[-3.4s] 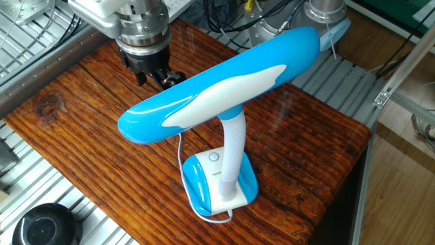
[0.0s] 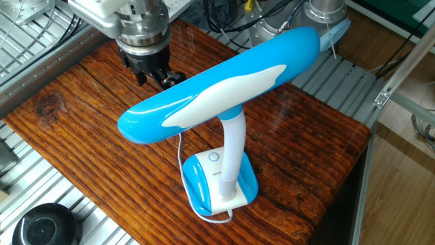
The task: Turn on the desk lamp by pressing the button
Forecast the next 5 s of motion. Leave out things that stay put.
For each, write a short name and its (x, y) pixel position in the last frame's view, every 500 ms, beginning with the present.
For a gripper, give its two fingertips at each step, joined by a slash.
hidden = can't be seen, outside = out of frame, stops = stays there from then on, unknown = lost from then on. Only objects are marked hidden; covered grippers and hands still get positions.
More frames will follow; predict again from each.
gripper: (174, 101)/(144, 82) (161, 93)/(161, 93) (162, 91)/(162, 91) (166, 94)/(165, 94) (176, 93)/(175, 92) (192, 106)/(191, 106) (200, 117)/(200, 117) (202, 125)/(202, 125) (201, 130)/(201, 130) (204, 127)/(203, 127) (213, 129)/(212, 129)

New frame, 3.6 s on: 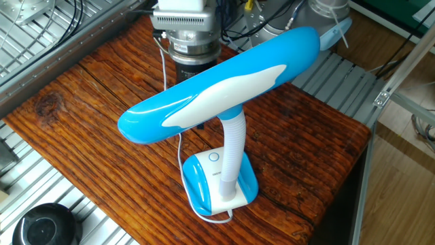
gripper: (202, 124)/(201, 124) (202, 130)/(201, 130) (202, 128)/(202, 128) (212, 129)/(212, 129) (216, 138)/(216, 138) (214, 141)/(213, 141) (211, 145)/(211, 145) (208, 150)/(208, 150) (208, 155)/(208, 155) (212, 155)/(212, 155) (216, 159)/(216, 159)

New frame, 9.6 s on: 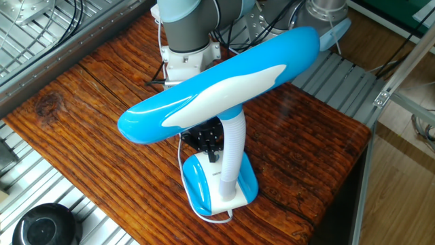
gripper: (214, 159)/(214, 159) (213, 160)/(213, 160) (213, 161)/(213, 161) (214, 157)/(213, 157) (213, 156)/(212, 156) (209, 156)/(208, 156) (210, 153)/(209, 153) (214, 154)/(213, 154) (214, 157)/(213, 157) (215, 160)/(215, 160) (212, 148)/(211, 148)

